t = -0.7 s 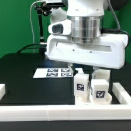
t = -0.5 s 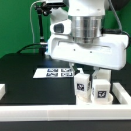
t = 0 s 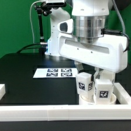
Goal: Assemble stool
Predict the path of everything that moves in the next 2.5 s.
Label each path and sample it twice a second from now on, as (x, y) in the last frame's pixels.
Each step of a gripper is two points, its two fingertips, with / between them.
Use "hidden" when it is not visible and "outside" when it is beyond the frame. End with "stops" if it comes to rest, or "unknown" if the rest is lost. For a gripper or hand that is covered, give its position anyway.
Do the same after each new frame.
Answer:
white stool leg: (85, 87) (88, 86) (90, 86) stops
white stool leg: (103, 93) (105, 93) (107, 93) (108, 93) (109, 93) (109, 93)
white stool leg: (107, 83) (110, 83) (113, 83) (114, 83) (113, 83) (112, 83)
round white stool seat: (98, 101) (100, 101) (103, 101) stops
gripper: (84, 77)/(94, 81) (87, 77)/(94, 81) (92, 76)/(95, 81) (95, 76)/(94, 81) (97, 74)/(95, 82) (99, 63)/(99, 70)

